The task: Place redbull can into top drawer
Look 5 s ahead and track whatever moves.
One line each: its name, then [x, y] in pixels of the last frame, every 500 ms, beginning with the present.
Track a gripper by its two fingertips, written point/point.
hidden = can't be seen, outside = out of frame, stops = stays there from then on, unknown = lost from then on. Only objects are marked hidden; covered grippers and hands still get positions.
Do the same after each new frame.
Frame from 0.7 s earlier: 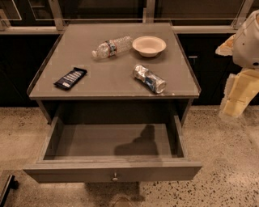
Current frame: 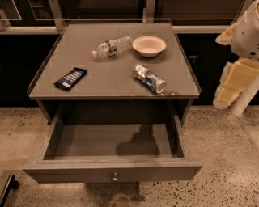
silver and blue Red Bull can: [149, 79] [149, 79] [149, 79] [149, 79] [149, 79] [149, 79] [149, 79] [149, 79] [148, 78] [146, 77] [144, 76]
robot gripper: [220, 106]/[219, 96] [200, 90]/[199, 81] [180, 75]/[180, 65] [162, 65]/[164, 55] [153, 69]/[156, 58] [148, 78]/[153, 66] [146, 84]/[151, 71] [144, 90]/[151, 74] [144, 89]/[150, 75] [145, 85]/[149, 75] [145, 82]/[148, 75]

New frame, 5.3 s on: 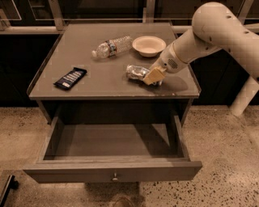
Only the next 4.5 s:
silver and blue Red Bull can: [144, 75] [148, 74] [159, 80] [164, 101] [164, 115] [161, 126] [158, 137] [157, 138] [156, 138] [156, 143]
robot gripper: [145, 82]/[148, 74] [151, 83]/[153, 72] [161, 91]/[163, 77] [165, 112]/[168, 100] [164, 125]/[168, 115] [160, 135]/[164, 126] [157, 145]/[160, 137] [156, 145]/[160, 137] [155, 145]/[160, 136] [151, 148]/[158, 138]

